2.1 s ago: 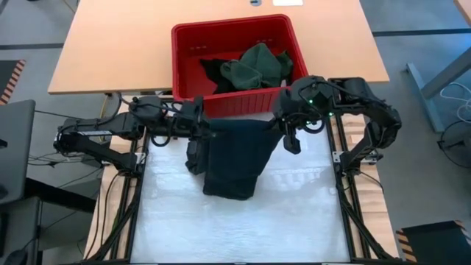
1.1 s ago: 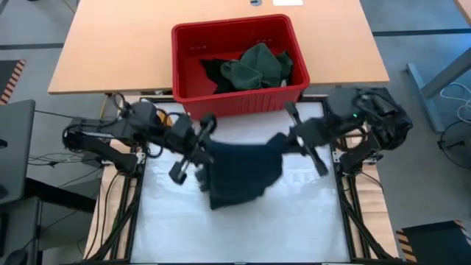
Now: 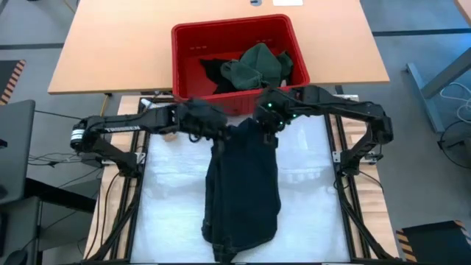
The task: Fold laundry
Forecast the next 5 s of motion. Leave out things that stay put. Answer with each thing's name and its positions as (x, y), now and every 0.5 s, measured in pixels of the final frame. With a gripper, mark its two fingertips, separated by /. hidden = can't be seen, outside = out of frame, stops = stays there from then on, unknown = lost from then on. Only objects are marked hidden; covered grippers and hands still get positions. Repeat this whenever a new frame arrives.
dark navy trousers: (242, 190) (233, 133) (226, 138) (223, 168) (230, 187) (233, 184) (231, 179) (229, 185) (230, 188) (232, 191) (232, 194)
left gripper: (230, 135)/(229, 138) (215, 104)/(214, 107) (209, 142)/(208, 144) (211, 193)/(209, 195) (204, 186)/(201, 189) (205, 167)/(203, 170) (206, 160)/(205, 163) (204, 164)/(202, 167) (207, 170)/(205, 172) (210, 176)/(208, 178) (213, 183)/(211, 185)
right gripper: (257, 125)/(258, 128) (259, 96)/(260, 99) (257, 131)/(258, 134) (254, 176)/(255, 179) (264, 163)/(265, 166) (267, 137)/(267, 140) (271, 135)/(271, 138) (277, 150)/(278, 153) (267, 155)/(269, 158) (258, 160)/(260, 163) (251, 167)/(253, 169)

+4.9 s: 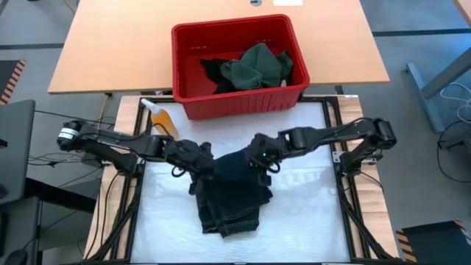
dark navy trousers: (233, 193) (232, 198) (231, 202) (230, 206) (228, 209) (226, 211) (229, 211) (233, 209) (244, 194) (250, 184) (251, 183)
left gripper: (213, 180)/(210, 183) (214, 195)/(212, 197) (216, 209)/(213, 211) (213, 214)/(210, 217) (204, 208)/(200, 211) (195, 201)/(189, 205) (193, 200)/(186, 205) (193, 200)/(185, 206) (197, 197)/(190, 204) (220, 180)/(213, 188) (236, 173)/(229, 180)
right gripper: (250, 164)/(252, 166) (254, 179)/(257, 182) (259, 195)/(261, 198) (259, 201)/(262, 204) (254, 194)/(258, 197) (249, 186)/(253, 191) (242, 200)/(245, 204) (234, 219)/(237, 223) (242, 202)/(245, 206) (252, 196)/(255, 201) (258, 204)/(261, 210)

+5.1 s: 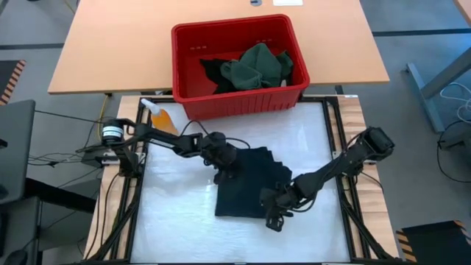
dark navy trousers: (252, 183) (263, 190) (263, 190) (263, 190) (263, 200) (263, 200) (275, 189) (282, 180) (282, 180) (283, 170) (287, 153)
left gripper: (237, 174)/(230, 180) (237, 187)/(228, 194) (249, 172)/(241, 180) (249, 175)/(241, 181) (244, 189)/(237, 193) (244, 157)/(241, 166) (231, 148)/(229, 159) (220, 143)/(220, 154) (214, 145)/(213, 157) (213, 147)/(212, 158) (215, 139)/(216, 150)
right gripper: (260, 205)/(263, 210) (280, 204)/(283, 208) (272, 195)/(276, 202) (277, 202)/(280, 207) (283, 183)/(286, 189) (272, 202)/(275, 207) (272, 190)/(276, 195) (270, 176)/(273, 182) (266, 190)/(269, 195) (266, 183)/(268, 187) (265, 157)/(267, 161)

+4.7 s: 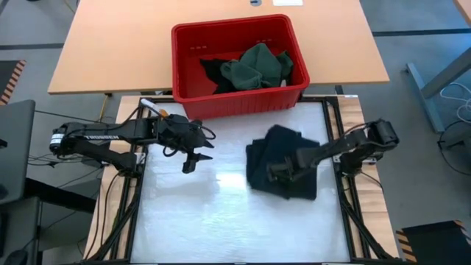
dark navy trousers: (283, 163) (290, 147) (290, 147) (291, 145) (295, 140) stops
green button-up shirt: (257, 68) (257, 68) (257, 68) (257, 68) (257, 68) (257, 68) (257, 68) (257, 68) (256, 68) (255, 67) (281, 88)
left gripper: (214, 147)/(213, 158) (216, 133)/(218, 144) (215, 131)/(217, 142) (214, 131)/(216, 141) (212, 135)/(215, 145) (214, 133)/(217, 143) (217, 137)/(219, 146) (216, 144)/(219, 153) (215, 150)/(217, 160) (214, 156)/(215, 166) (214, 156)/(214, 168)
right gripper: (266, 174)/(269, 178) (264, 146)/(266, 150) (261, 144)/(263, 148) (259, 141)/(261, 145) (264, 125)/(267, 131) (272, 101)/(275, 109) (268, 76)/(272, 84) (260, 74)/(267, 82) (260, 67)/(265, 73) (262, 58)/(265, 62) (316, 61)/(316, 64)

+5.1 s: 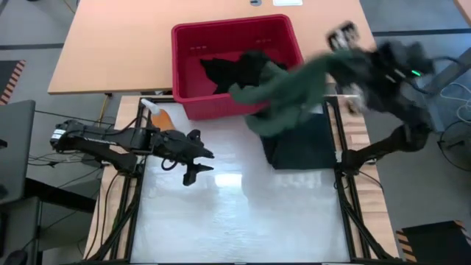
green button-up shirt: (288, 93) (284, 131) (270, 149) (266, 162) (265, 162) (264, 162) (260, 163) (234, 170) (203, 183) (198, 191) (193, 199)
left gripper: (214, 156)/(213, 169) (215, 159)/(211, 170) (232, 173)/(226, 183) (249, 185)/(242, 200) (254, 181)/(251, 192) (255, 185)/(254, 189) (238, 188)/(236, 191) (196, 200)/(193, 202) (167, 225)/(164, 227) (163, 237)/(160, 240) (158, 250)/(155, 252)
right gripper: (329, 62)/(329, 66) (289, 184)/(291, 187) (274, 224)/(276, 227) (265, 208)/(267, 211) (261, 190)/(263, 193) (257, 186)/(259, 190) (256, 175)/(261, 185) (260, 154)/(264, 165) (252, 141)/(256, 150) (247, 147)/(251, 153) (242, 153)/(246, 157)

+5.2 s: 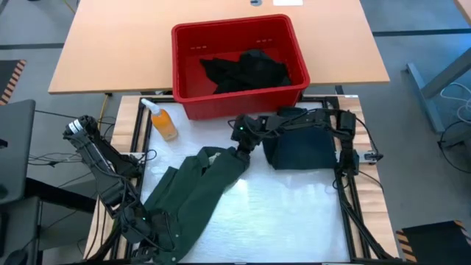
green button-up shirt: (191, 202) (202, 186) (213, 170) (226, 135) (227, 149) (227, 186) (225, 195) (224, 196) stops
left gripper: (156, 255)/(153, 257) (146, 209)/(144, 211) (136, 162)/(134, 165) (137, 121)/(137, 124) (150, 157)/(148, 160) (163, 207)/(160, 210) (165, 217)/(162, 220) (164, 218)/(161, 221) (164, 216)/(160, 221) (167, 211)/(160, 219) (169, 206)/(160, 216)
right gripper: (240, 155)/(244, 158) (266, 140)/(268, 143) (291, 125)/(292, 127) (307, 117)/(308, 120) (299, 156)/(300, 159) (301, 202)/(304, 205) (284, 191)/(288, 196) (261, 167)/(267, 174) (241, 151)/(248, 158) (234, 146)/(242, 155) (226, 155)/(233, 163)

